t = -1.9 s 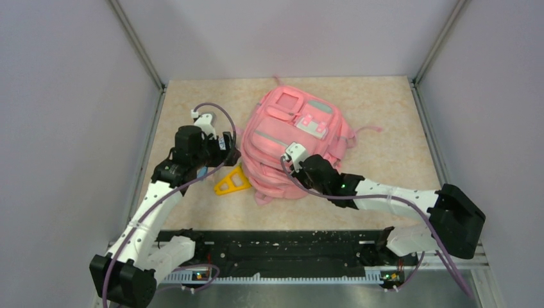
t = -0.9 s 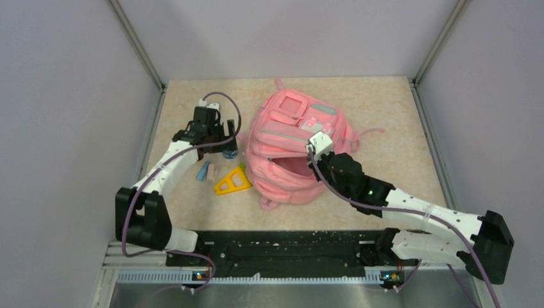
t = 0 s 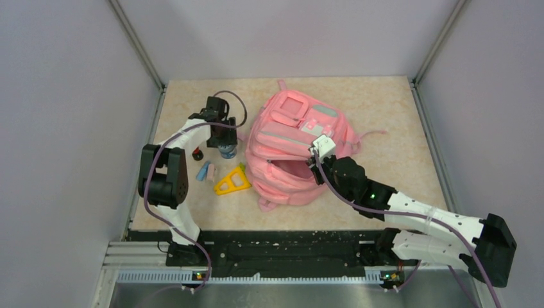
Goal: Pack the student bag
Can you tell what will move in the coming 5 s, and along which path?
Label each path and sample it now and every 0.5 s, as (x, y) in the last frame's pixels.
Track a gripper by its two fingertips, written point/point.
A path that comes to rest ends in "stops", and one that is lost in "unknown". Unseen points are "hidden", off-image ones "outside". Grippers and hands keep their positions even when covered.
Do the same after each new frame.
blue round jar: (228, 150) hidden (290, 180) (301, 175) hidden hidden (292, 177) (291, 179) (290, 181) hidden hidden
robot's left gripper: (219, 147)/(234, 145) (242, 131)/(258, 136) (280, 170)/(291, 185) (292, 164)/(305, 178) (286, 157)/(301, 168) (283, 158)/(301, 171) (267, 171)/(288, 185) (254, 167)/(270, 172) (261, 168)/(267, 170) (265, 171)/(265, 171) (263, 173)/(263, 173)
robot's right gripper: (307, 159)/(308, 159) (308, 160)/(309, 160) (308, 157)/(309, 156) (304, 160)/(305, 160) (303, 159)/(304, 159) (303, 161)/(303, 160) (302, 166)/(303, 166) (300, 173)/(301, 172) (300, 173)/(300, 173) (292, 182)/(304, 174) (291, 181)/(303, 173)

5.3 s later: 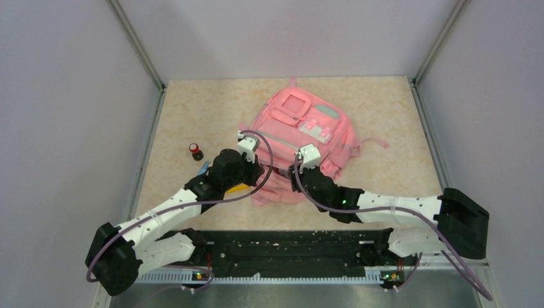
robot's left gripper: (263, 171)/(263, 171) (274, 176)/(274, 176) (269, 175)/(279, 179) (243, 172)/(260, 169) (243, 173)/(256, 168) (253, 169)/(253, 169) (249, 167)/(249, 167) (246, 162)/(246, 162) stops
robot's right gripper: (291, 170)/(302, 165) (289, 167)/(310, 160) (289, 180)/(310, 169) (279, 193)/(294, 187) (272, 180)/(284, 176) (276, 174)/(277, 173) (291, 180)/(292, 179) (312, 179)/(312, 179) (328, 161)/(329, 161) (325, 152)/(346, 150) (308, 164)/(323, 151)

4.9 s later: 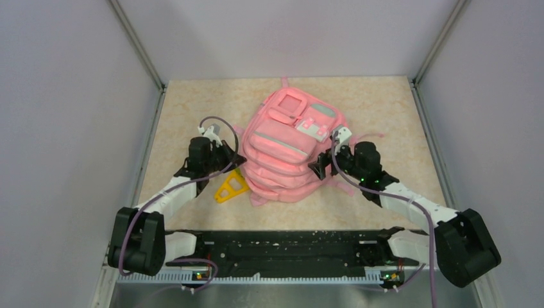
pink backpack: (292, 145) (292, 145) (292, 145) (290, 147) (291, 147) (301, 146) (307, 145) (307, 144) (302, 145) stops
robot's left gripper: (245, 159)/(245, 159) (244, 158)/(244, 158) (242, 157)/(242, 157) (237, 156)/(237, 156) (240, 156)/(240, 156) (264, 167)/(264, 167) (284, 174)/(284, 174) (281, 172)/(281, 172) (255, 163)/(255, 163) (253, 161)/(253, 161) (251, 158)/(251, 158)
robot's right gripper: (309, 163)/(325, 150) (304, 159)/(309, 153) (302, 163)/(302, 162) (293, 172)/(293, 172) (278, 174)/(279, 173) (281, 161)/(282, 161) (276, 161)/(276, 161) (262, 155)/(274, 150) (293, 153)/(312, 140) (291, 161)/(306, 145) (294, 151)/(305, 140)

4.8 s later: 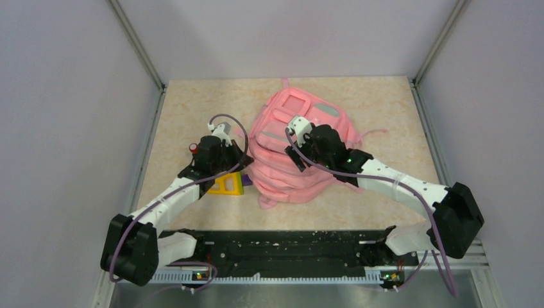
small red and black bottle: (196, 151) (196, 151) hidden (197, 151) (204, 146) (237, 143) (274, 145) (286, 147) stops
robot's left gripper: (252, 159)/(252, 159) (245, 157)/(248, 156) (193, 157)/(210, 146) (188, 152)/(201, 143) (196, 148)/(203, 144) (244, 132)/(250, 134) (270, 142)/(276, 146) (282, 144)/(288, 149) (275, 144)/(291, 154) (224, 159)/(247, 160) (203, 181)/(221, 171)
robot's right gripper: (292, 156)/(305, 142) (299, 142)/(300, 141) stops

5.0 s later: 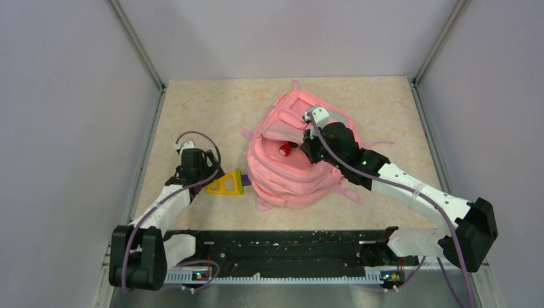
pale pink eraser: hidden hidden hidden hidden (267, 153) (295, 154) (302, 154) stops
robot's left gripper: (202, 181)/(221, 171) (207, 178)/(222, 170) (209, 171)/(222, 165) (223, 164)/(227, 162) (272, 160)/(276, 161) (296, 157)/(300, 158) (293, 153)/(306, 156) (233, 148)/(254, 148) (194, 174)/(213, 163) (192, 174)/(210, 162) (201, 175)/(218, 164)

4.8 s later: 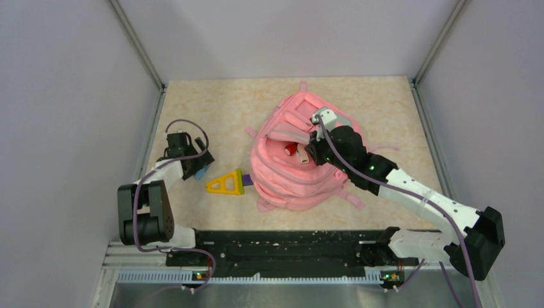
light blue eraser: (201, 171) (206, 172) (209, 170) (211, 169) (221, 175) (253, 165) (280, 162) (288, 153) hidden (283, 152) (280, 155)
yellow triangle ruler: (226, 184) (226, 184) (226, 184) (226, 184) (232, 197) stops
robot's left gripper: (196, 172)/(213, 160) (204, 175)/(216, 166) (206, 170)/(213, 166) (210, 168)/(213, 166) (218, 174)/(222, 173) (244, 161)/(248, 160) (283, 159)/(288, 159) (285, 142)/(290, 142) (271, 142)/(289, 141) (250, 138)/(270, 136) (254, 145)/(273, 144)
robot's right gripper: (306, 146)/(307, 146) (306, 146)/(307, 146) (306, 146)/(307, 145) (307, 147)/(308, 146) (308, 147)/(309, 147) (308, 148)/(309, 147) (308, 149)/(309, 148) (308, 148)/(309, 147) (308, 148)/(309, 147) (303, 162)/(304, 162) (304, 168)/(326, 162)

